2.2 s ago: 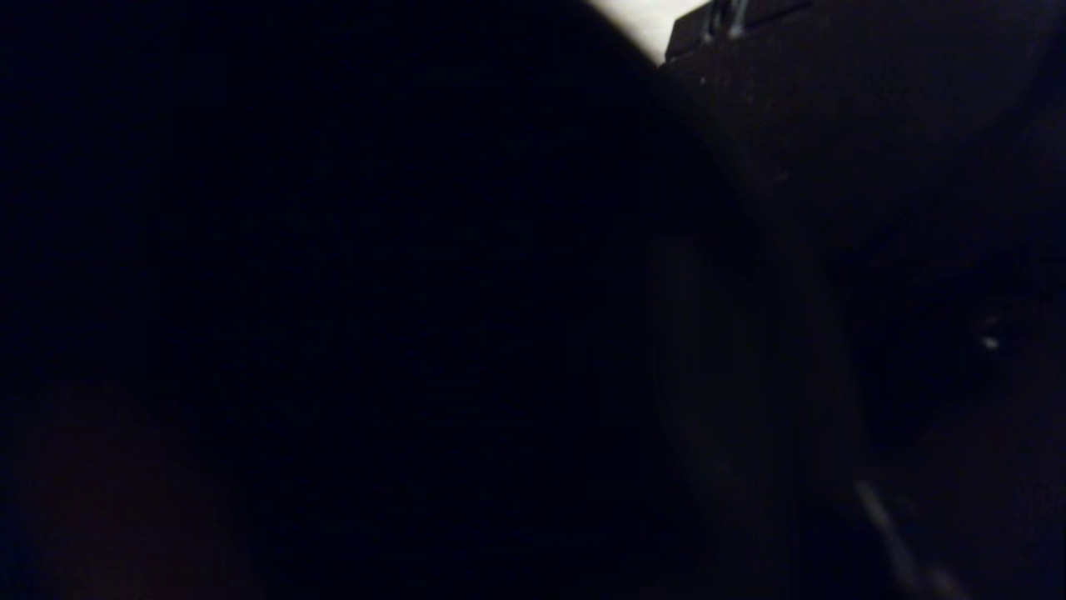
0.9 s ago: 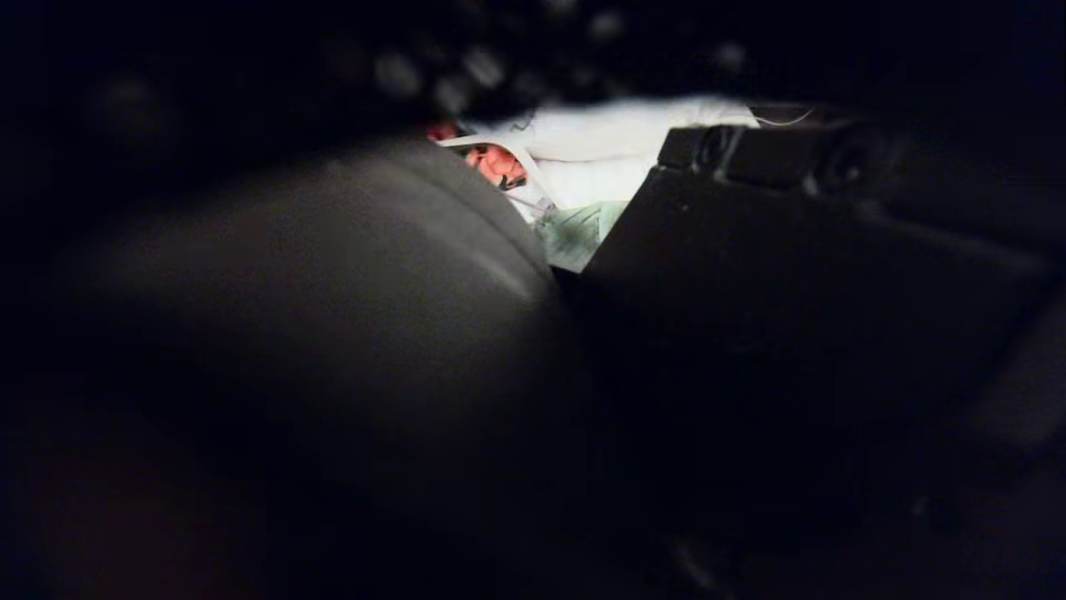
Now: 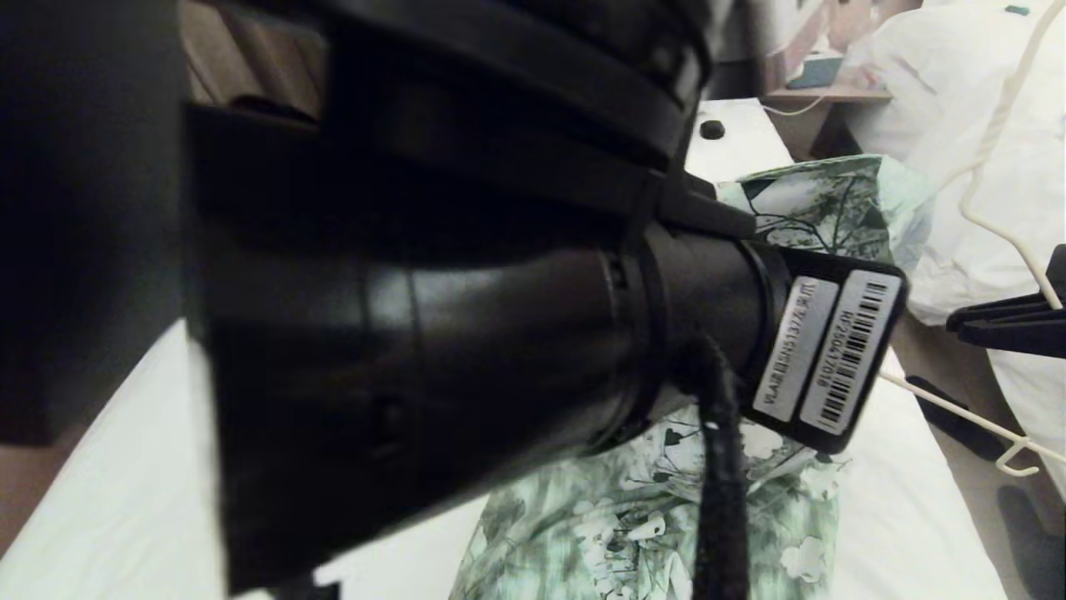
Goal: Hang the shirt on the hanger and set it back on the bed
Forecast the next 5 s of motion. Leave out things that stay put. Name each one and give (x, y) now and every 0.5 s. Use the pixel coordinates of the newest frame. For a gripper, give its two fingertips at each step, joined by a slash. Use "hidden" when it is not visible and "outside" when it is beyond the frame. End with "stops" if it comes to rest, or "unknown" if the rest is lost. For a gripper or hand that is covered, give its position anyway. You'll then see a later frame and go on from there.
green floral shirt: (675, 397) (674, 396) (671, 395) (664, 393) (652, 391) (636, 392) (620, 415) (606, 456) (599, 484) stops
cream wire hanger: (936, 272) (936, 272) (936, 272) (930, 277) (914, 282) (886, 284) (843, 312) (812, 372) (824, 411) (822, 404) (823, 382)
robot's left gripper: (778, 305)/(782, 306) (733, 279)/(736, 280) (652, 248)/(654, 248) (551, 202)/(553, 202) (604, 203)/(605, 204) (570, 208)/(571, 208) (511, 217)/(512, 218) (432, 241)/(433, 241) (399, 296)/(399, 298) (415, 328)/(416, 330) (502, 342)/(503, 344)
robot's right gripper: (943, 331)/(937, 327) (941, 334)/(935, 330) (941, 334)/(934, 329) (936, 340)/(930, 335) (921, 355)/(914, 350) (878, 343)/(872, 337) (835, 364)/(829, 359) (801, 477)/(793, 470) (843, 555)/(833, 544) (838, 552)/(827, 541) (838, 531)/(826, 521)

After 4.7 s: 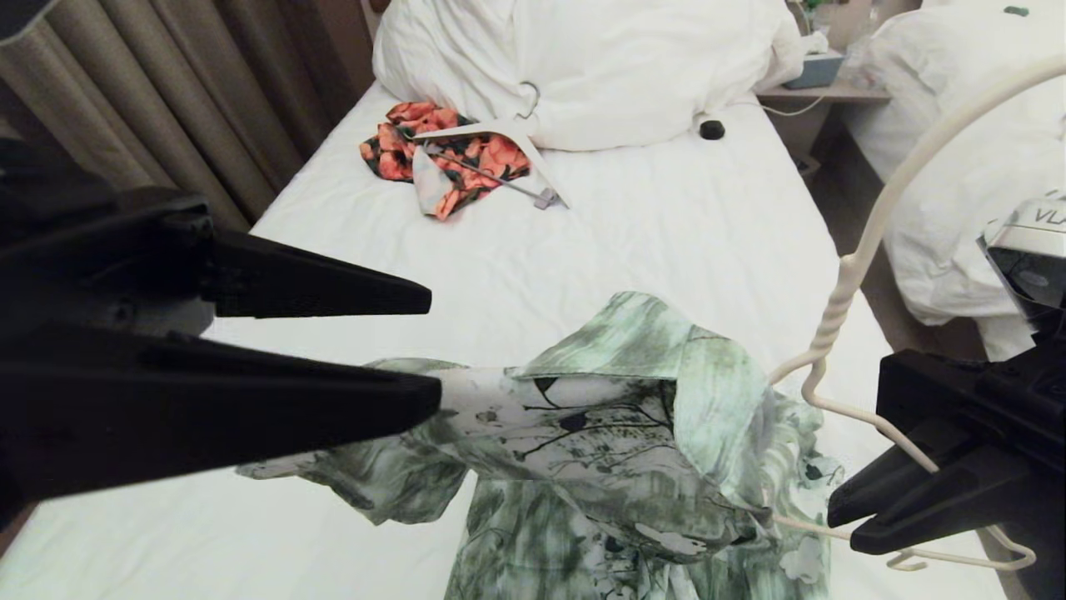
robot's left gripper: (425, 348)/(425, 350) (545, 315)/(546, 317) (596, 384)/(598, 387) (612, 396)/(614, 399) (592, 399)/(593, 402) (566, 374)/(567, 376) (560, 414)/(561, 417) (564, 421)/(565, 424) (598, 407)/(599, 409) stops
robot's right gripper: (834, 545)/(823, 535) (843, 541)/(831, 530) (835, 552)/(823, 541) (827, 555)/(816, 544) (830, 562)/(818, 551) (835, 563)/(824, 552) (839, 568)/(828, 557) (840, 569)/(828, 558) (849, 567)/(837, 556) stops

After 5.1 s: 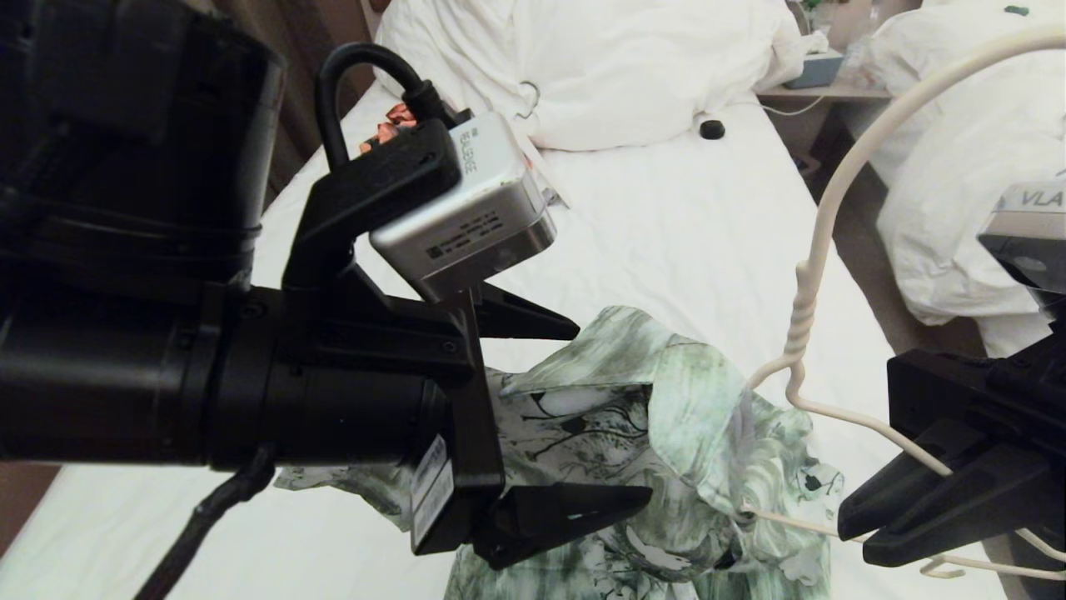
green floral shirt: (595, 492) (596, 493) (585, 508) (583, 509) (578, 515) (574, 526) (570, 533) (574, 519) (578, 505) (584, 460) (569, 459)
cream wire hanger: (810, 395) (813, 397) (810, 415) (814, 414) (818, 418) (802, 435) (787, 446) (778, 413) (770, 380) (636, 283) (602, 256)
robot's left gripper: (604, 408)/(605, 411) (605, 413)/(606, 415) (610, 406)/(611, 409) (614, 404)/(615, 407) (616, 400)/(617, 403) (629, 415)/(630, 418) (633, 415)/(634, 418) (630, 409)/(632, 412) (641, 353)/(642, 355) (605, 222)/(607, 223) (590, 241)/(591, 241)
robot's right gripper: (849, 559)/(837, 548) (854, 561)/(842, 550) (859, 563)/(846, 551) (864, 564)/(851, 552) (870, 563)/(857, 551) (866, 540)/(855, 529) outside/(813, 473) outside/(903, 450) outside/(952, 420) (994, 452)/(983, 426) (993, 371)/(993, 372)

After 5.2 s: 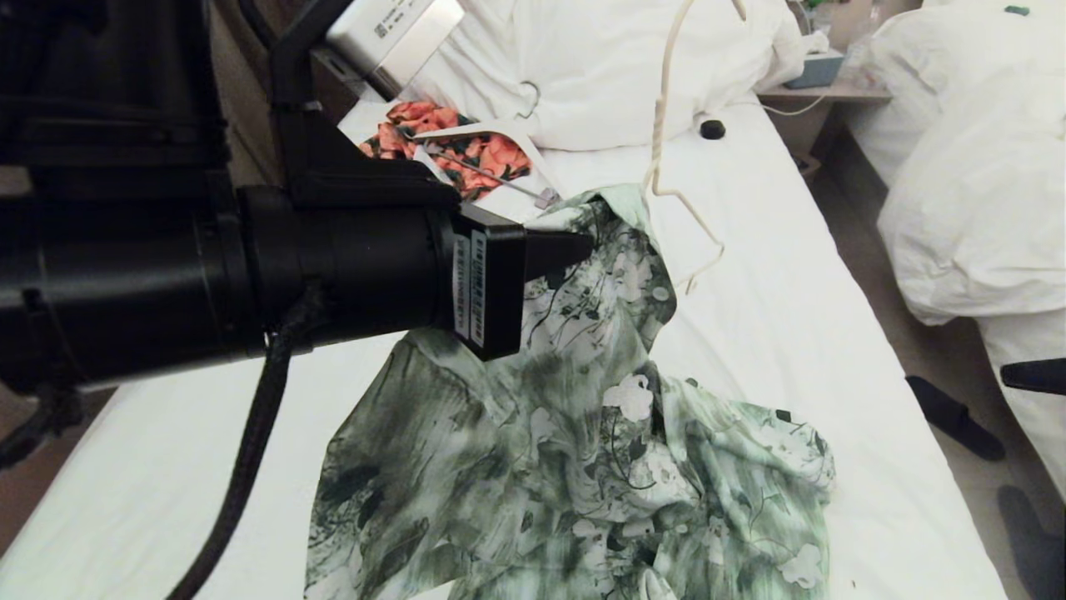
green floral shirt: (558, 467) (544, 458) (530, 449) (519, 448) (510, 452) (502, 456) (500, 452) (500, 451) (502, 464) (520, 479) (526, 481)
cream wire hanger: (608, 260) (611, 245) (615, 231) (614, 232) (610, 245) (605, 257) (608, 250) (603, 251) (592, 276) (582, 310) (580, 326)
robot's left gripper: (587, 248)/(589, 249) (572, 226)/(574, 227) (582, 205)/(584, 206) (560, 188)/(564, 189) (538, 180)/(543, 180) (546, 230)/(551, 231) (551, 218)/(556, 219) (549, 208)/(554, 209) (532, 261)/(537, 263) (516, 353)/(520, 355) (517, 312)/(521, 314)
robot's right gripper: (994, 381)/(995, 381) (972, 343)/(973, 344) (879, 364)/(881, 365) (772, 376)/(797, 398) (695, 378)/(750, 424) (655, 376)/(718, 430) (626, 413)/(701, 467) (656, 456)/(680, 470) (721, 443)/(723, 443) (769, 434)/(771, 435) (818, 394)/(819, 395)

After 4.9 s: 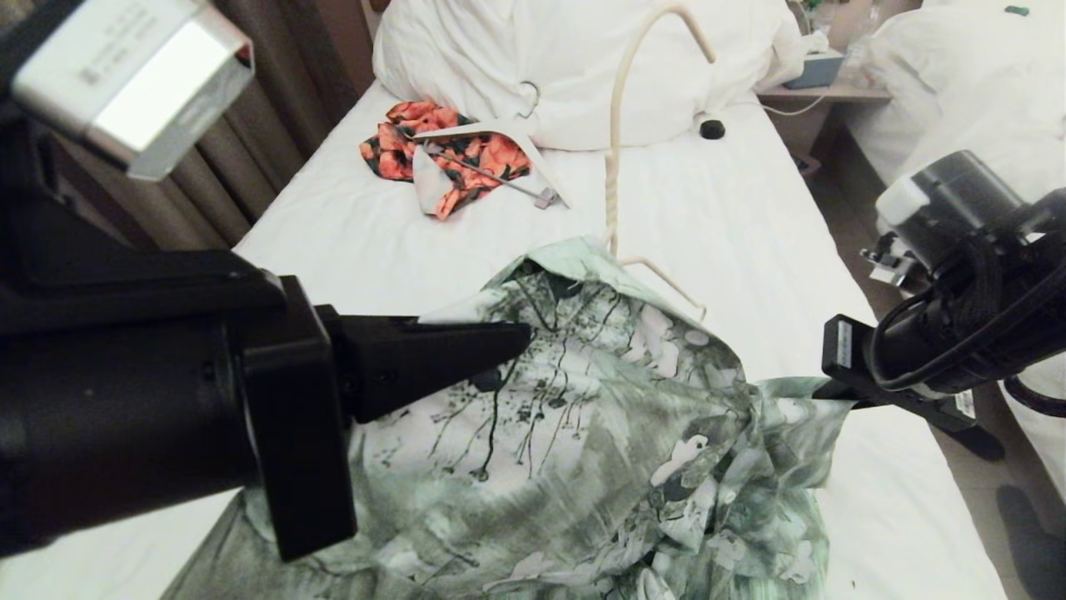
green floral shirt: (533, 490) (516, 466) (526, 467) (541, 476) (541, 478) (536, 480) (511, 483) (485, 485) (470, 487) stops
cream wire hanger: (575, 335) (596, 306) (619, 301) (634, 308) (636, 308) (633, 308) (607, 307) (582, 306) (570, 307) (579, 310) (587, 316)
robot's left gripper: (515, 336)/(518, 338) (533, 302)/(538, 305) (564, 270)/(569, 272) (583, 284)/(589, 286) (597, 289)/(603, 291) (590, 305)/(596, 307) (494, 304)/(498, 307) (472, 313)/(476, 316) (483, 291)/(487, 294) (501, 285)/(505, 287) (529, 304)/(534, 306)
robot's right gripper: (803, 408)/(804, 409) (863, 357)/(865, 358) (890, 476)/(893, 476) (934, 579)/(937, 579) outside (920, 526)/(1040, 555) (888, 466)/(955, 487) (829, 449)/(831, 449) (707, 419)/(709, 419) (683, 557)/(685, 557) outside

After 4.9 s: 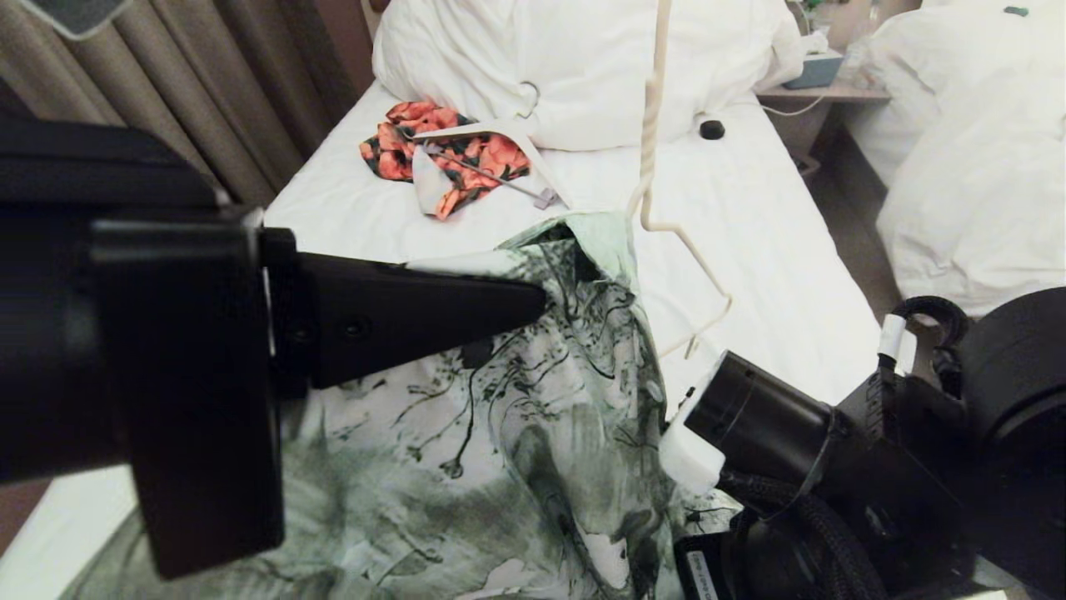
green floral shirt: (470, 487) (476, 495) (486, 502) (486, 498) (483, 498) (479, 498) (473, 488) (470, 481) (467, 473) stops
cream wire hanger: (586, 313) (589, 322) (587, 327) (592, 322) (586, 323) (581, 323) (580, 312) (577, 303) (575, 294) (577, 290) (580, 286)
robot's left gripper: (524, 300)/(529, 303) (532, 312)/(536, 314) (537, 311)/(542, 313) (543, 307)/(548, 309) (538, 322)/(543, 324) (528, 311)/(532, 313) (526, 294)/(530, 296) (520, 280)/(524, 282) (516, 269)/(520, 271) (513, 257)/(517, 258) (510, 257)/(515, 258)
robot's right gripper: outside outside outside outside outside (748, 552)/(750, 553) (769, 536)/(771, 537) (710, 480)/(748, 520) (664, 458)/(716, 517) (623, 443)/(680, 504) (611, 474)/(649, 509)

